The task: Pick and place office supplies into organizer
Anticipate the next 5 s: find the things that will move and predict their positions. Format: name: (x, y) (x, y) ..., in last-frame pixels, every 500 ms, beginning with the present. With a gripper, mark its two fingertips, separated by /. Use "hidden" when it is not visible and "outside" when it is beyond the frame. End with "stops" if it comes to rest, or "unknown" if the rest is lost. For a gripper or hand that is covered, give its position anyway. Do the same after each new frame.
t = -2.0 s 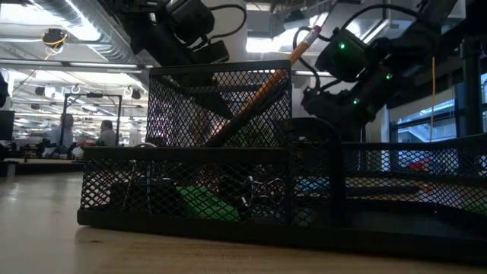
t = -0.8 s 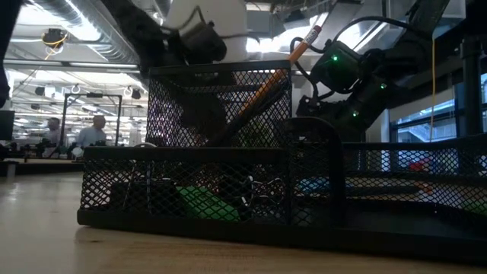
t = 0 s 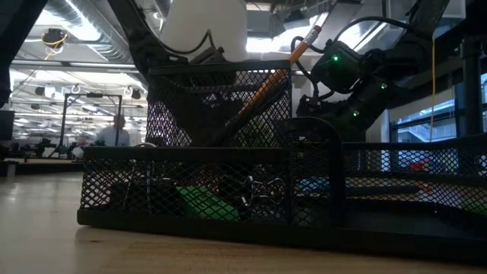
black pen: hidden hidden hidden hidden hidden hidden hidden hidden (289, 146) (285, 59) (266, 13)
left gripper: (234, 180)/(247, 177) (234, 181)/(245, 177) (236, 182)/(244, 179) (238, 182)/(246, 179) (249, 181)/(256, 178) (260, 176)/(266, 173) (250, 172)/(258, 169) (235, 168)/(245, 165) (219, 164)/(231, 161) (198, 167)/(210, 165) (188, 169)/(198, 167)
right gripper: (286, 183)/(279, 179) (288, 183)/(279, 180) (305, 168)/(294, 164) (321, 173)/(308, 169) (316, 182)/(304, 177) (310, 183)/(303, 179) (312, 173)/(306, 169) (316, 160)/(310, 157) (320, 147)/(314, 144) (310, 54)/(304, 50) (295, 7)/(289, 5)

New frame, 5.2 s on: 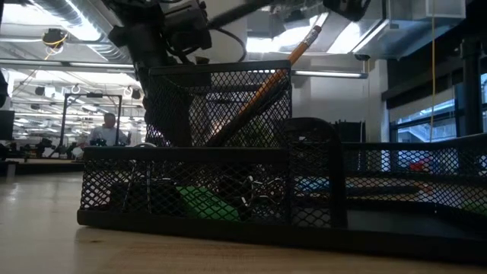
black pen: (254, 5) (245, 1) (259, 54) (240, 114) (233, 128) stops
black pen: (367, 190) (367, 190) (367, 190) (367, 190) (367, 190) (367, 190) (367, 190) (367, 190) (367, 190) (367, 190) (345, 186)
left gripper: (186, 169)/(196, 167) (185, 167)/(194, 164) (185, 167)/(194, 164) (185, 167)/(194, 164) (185, 167)/(194, 164) (184, 166)/(194, 164) (183, 164)/(192, 162) (185, 161)/(193, 159) (188, 159)/(196, 157) (190, 156)/(199, 154) (211, 132)/(223, 129)
right gripper: (288, 0)/(282, 0) outside (295, 17)/(288, 12) (285, 56)/(280, 50) (291, 56)/(284, 52) (330, 28)/(320, 19) (384, 76)/(372, 68) (413, 143)/(396, 138) (423, 186)/(399, 181) (416, 193)/(403, 189) (390, 192)/(383, 188)

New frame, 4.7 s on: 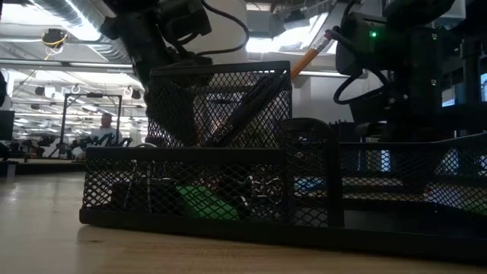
black pen: (367, 190) (331, 183) (310, 183) (292, 183) hidden hidden hidden hidden hidden hidden hidden
left gripper: (192, 155)/(200, 152) (224, 116)/(239, 114) (223, 146)/(239, 143) (224, 170)/(242, 167) (227, 172)/(245, 168) (229, 172)/(248, 169) (230, 174)/(249, 170) (230, 175)/(249, 171) (231, 173)/(250, 169) (231, 172)/(250, 168) (232, 169)/(251, 165)
right gripper: (413, 193)/(406, 190) (374, 191)/(368, 187) (355, 192)/(348, 188) (340, 193)/(331, 188) (330, 191)/(322, 187) (319, 190)/(312, 186) (312, 189)/(304, 185) (310, 189)/(303, 185) (305, 187)/(298, 184) (302, 186)/(295, 183) (307, 181)/(299, 178)

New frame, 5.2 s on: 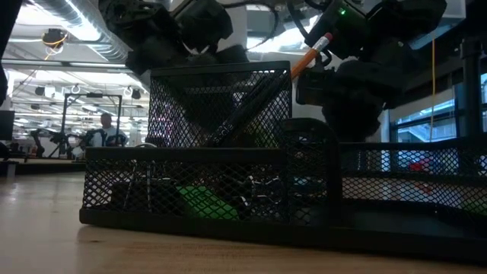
left gripper: (232, 164)/(251, 160) (232, 149)/(251, 146) (229, 148)/(247, 145) (226, 152)/(244, 149) (222, 155)/(241, 152) (214, 161)/(235, 158) (196, 176)/(221, 173) (192, 179)/(219, 176) (186, 179)/(217, 176) (187, 184)/(219, 180) (191, 185)/(217, 181)
right gripper: (314, 174)/(304, 170) (316, 150)/(307, 146) (317, 149)/(306, 145) (317, 171)/(302, 167) (314, 186)/(296, 182) (305, 189)/(288, 184) (292, 188)/(277, 183) (279, 186)/(268, 182) (276, 186)/(266, 182) (276, 186)/(265, 182) (275, 186)/(261, 183)

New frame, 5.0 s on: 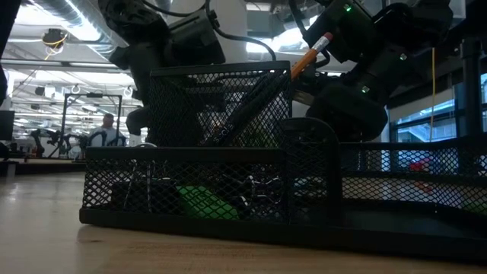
right gripper: (275, 186)/(261, 183) (272, 186)/(259, 183) (272, 187)/(258, 183) (275, 188)/(260, 184) (281, 189)/(265, 184) (276, 188)/(262, 184) (271, 188)/(258, 183) (267, 186)/(256, 182) (263, 185)/(253, 181) (263, 185)/(253, 181) (278, 179)/(265, 176)

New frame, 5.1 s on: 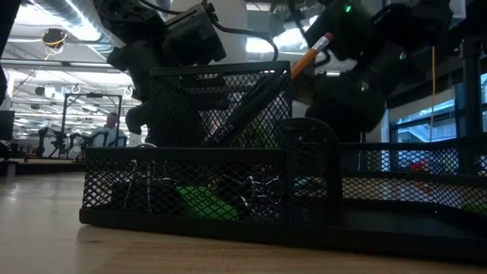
black pen: hidden (242, 135) (240, 28) hidden hidden (245, 11) (264, 1) hidden hidden hidden hidden
left gripper: (199, 185)/(210, 183) (209, 140)/(218, 137) (212, 58)/(219, 52) (190, 18)/(198, 11) (198, 7)/(207, 3) (215, 1)/(223, 0) outside outside outside outside outside
right gripper: (282, 178)/(268, 174) (307, 128)/(300, 124) (321, 141)/(314, 136) (320, 139)/(312, 135) (329, 118)/(301, 106) (338, 89)/(285, 66) (328, 67)/(270, 25) (317, 60)/(257, 12) (303, 54)/(240, 4) (299, 54)/(235, 4) (300, 54)/(237, 2)

